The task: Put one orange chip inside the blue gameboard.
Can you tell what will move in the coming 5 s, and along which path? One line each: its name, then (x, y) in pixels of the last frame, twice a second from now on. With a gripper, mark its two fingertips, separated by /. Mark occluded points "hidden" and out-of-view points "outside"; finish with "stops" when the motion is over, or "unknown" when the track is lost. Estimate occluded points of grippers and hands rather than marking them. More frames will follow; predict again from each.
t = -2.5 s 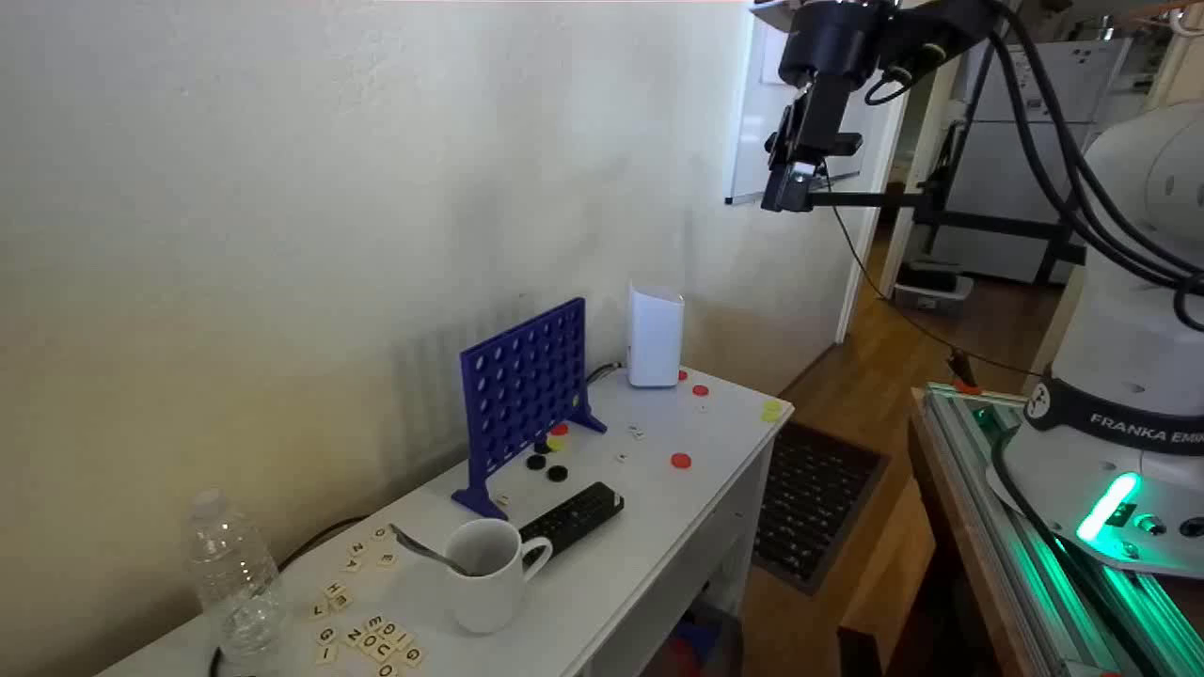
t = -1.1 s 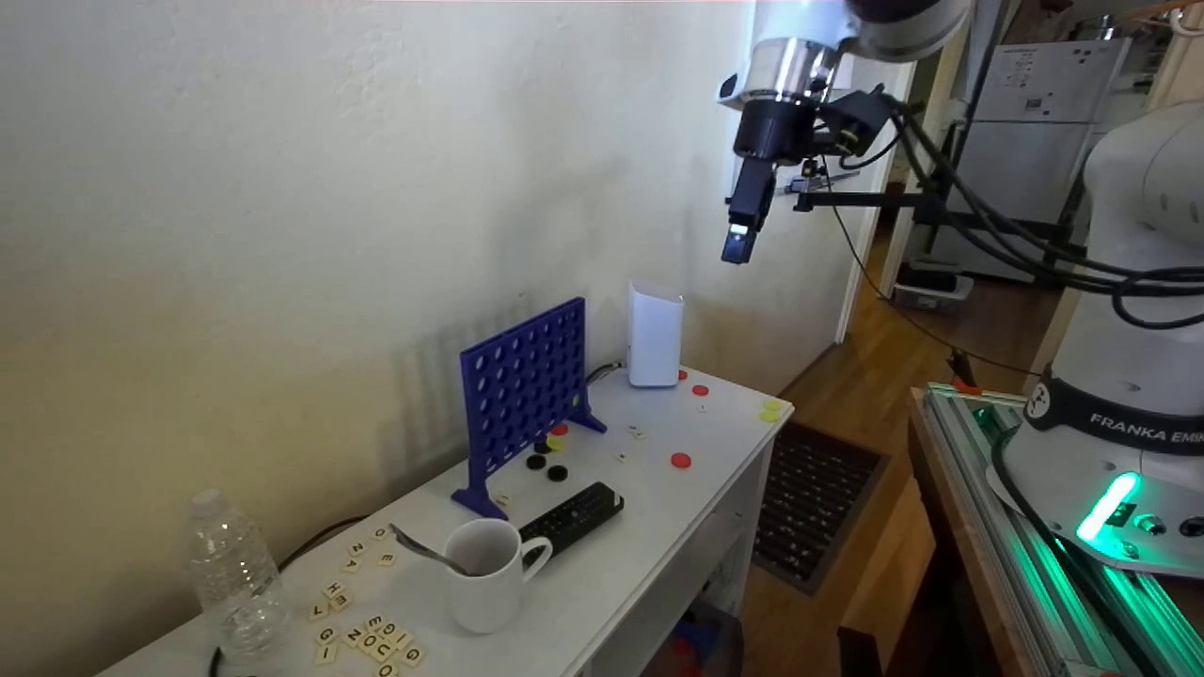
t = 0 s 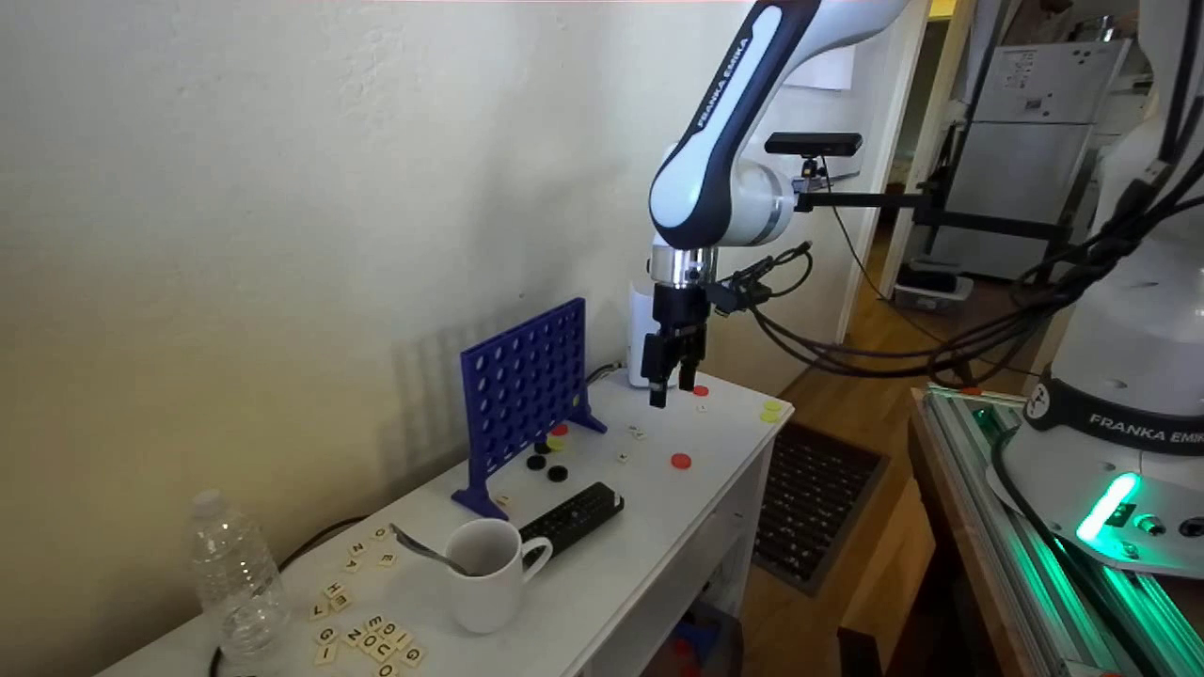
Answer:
orange chip: (681, 461) (681, 461) (681, 461) (681, 461) (681, 461) (681, 461) (681, 461) (681, 461) (677, 441) (669, 404) (661, 368)
gripper: (686, 389)/(659, 405) (684, 408)/(656, 424) (687, 419)/(657, 436) (695, 432)/(662, 451) (697, 439)/(661, 458) (697, 438)/(661, 458) (692, 441)/(659, 459) (689, 449)/(662, 464) (690, 454)/(668, 466) (684, 454)/(670, 462) (665, 376)/(651, 383)

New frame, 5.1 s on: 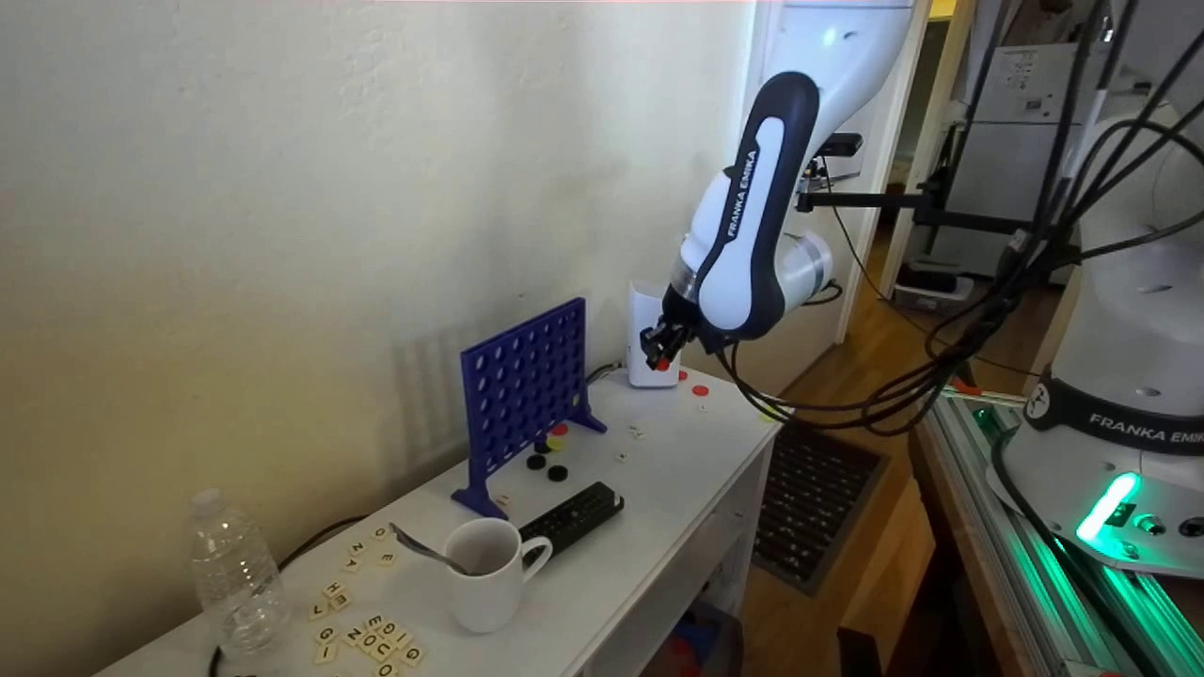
orange chip: (660, 363) (659, 289) (638, 247) (613, 228) (566, 202) (556, 213) (546, 227) (538, 239) (538, 251) (538, 266) (546, 282)
gripper: (664, 363)/(650, 369) (665, 277)/(651, 287) (648, 236)/(634, 248) (618, 217)/(604, 230) (567, 198)/(552, 207) (565, 200)/(550, 210) (558, 228)/(543, 237) (545, 235)/(530, 242) (553, 264)/(538, 272) (549, 261)/(534, 268) (555, 278)/(540, 285)

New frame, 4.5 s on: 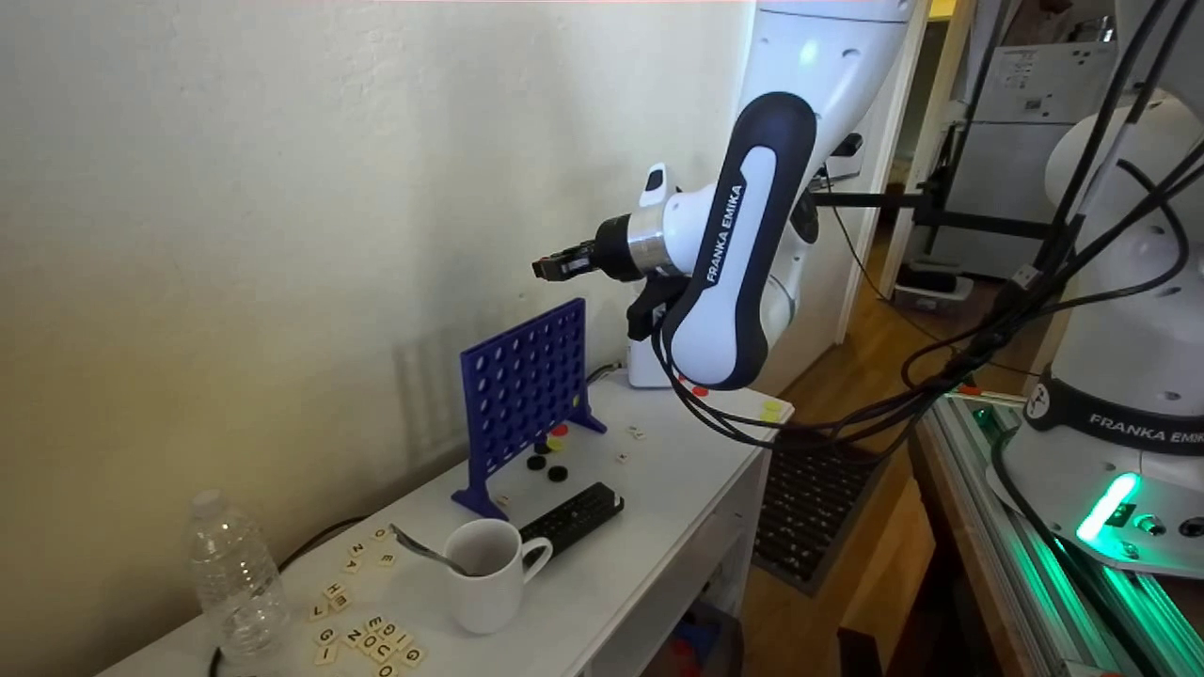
orange chip: (538, 267) (546, 282) (546, 280) (544, 293) (544, 296) (545, 298) (542, 293) (537, 293) (538, 298) stops
gripper: (550, 263)/(534, 269) (555, 278)/(540, 285) (555, 278)/(540, 284) (553, 290)/(539, 296) (555, 296)/(541, 302) (555, 301)/(541, 307) (551, 290)/(536, 296) (547, 290)/(532, 296) (548, 297)/(533, 303) stops

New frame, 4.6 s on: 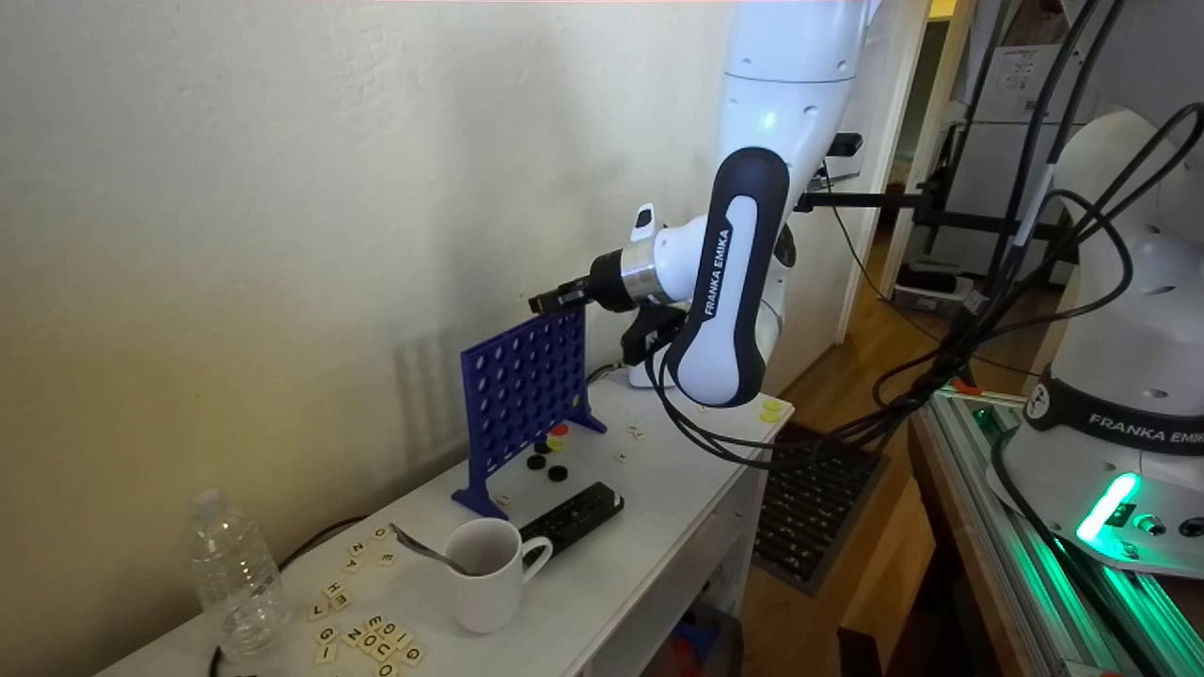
gripper: (545, 301)/(530, 307) (544, 304)/(530, 310) (543, 304)/(529, 310) (539, 300)/(524, 305) (538, 300)/(523, 304) (540, 302)/(526, 307) (537, 290)/(523, 295) (521, 268)/(506, 274) (538, 274)/(522, 281) (540, 279)/(525, 286) (554, 283)/(538, 289)

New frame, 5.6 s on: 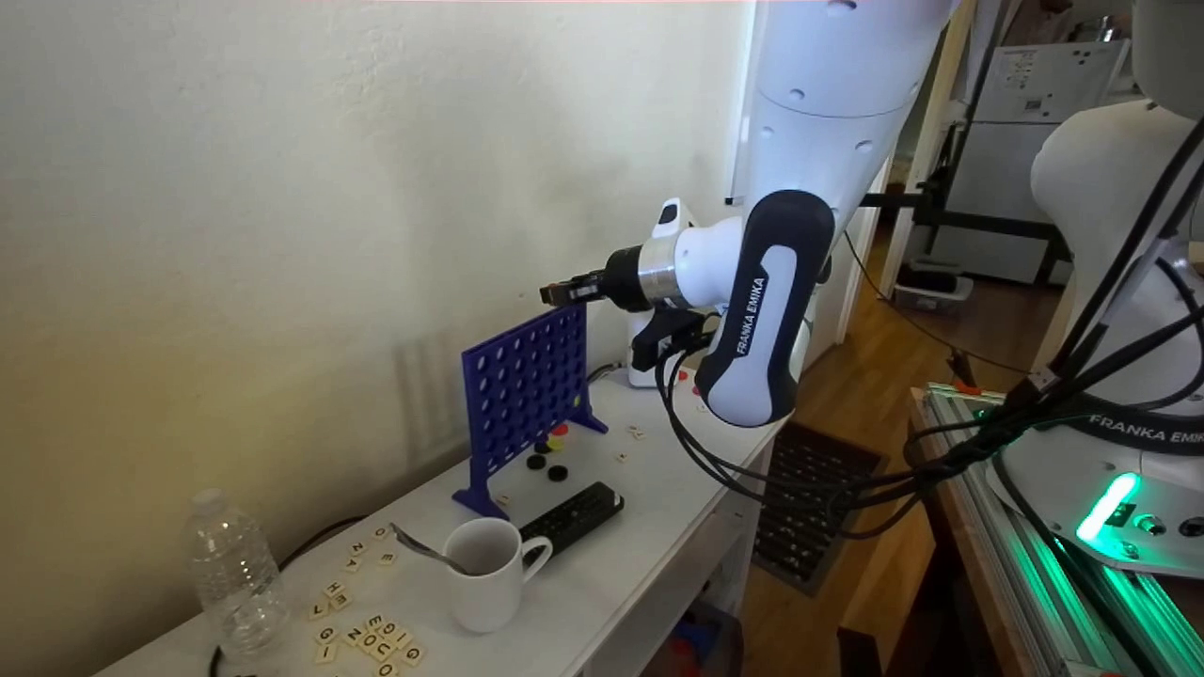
orange chip: (546, 293) (547, 297) (543, 296) (538, 295) (538, 298) (540, 302) (539, 305) (537, 305) (532, 307) stops
gripper: (557, 292)/(541, 297) (558, 293)/(542, 298) (555, 300)/(539, 305) (548, 292)/(532, 297) (550, 296)/(534, 301) (552, 301)/(536, 307) (550, 302)/(535, 307) (548, 304)/(533, 309) (543, 305)/(528, 311) (540, 305)/(525, 311) (537, 311)/(520, 317)

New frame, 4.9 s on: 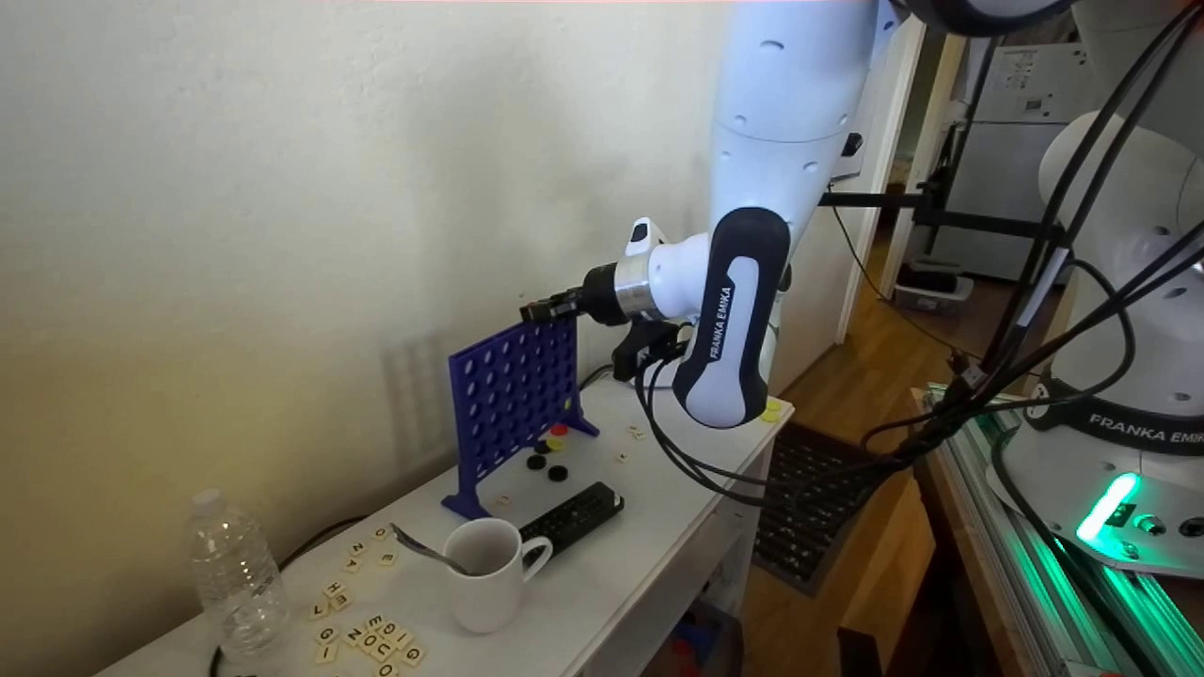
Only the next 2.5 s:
gripper: (536, 311)/(521, 316) (542, 311)/(510, 324) (557, 310)/(519, 326) (568, 308)/(530, 324) (592, 282)/(549, 295) (667, 281)/(616, 293)

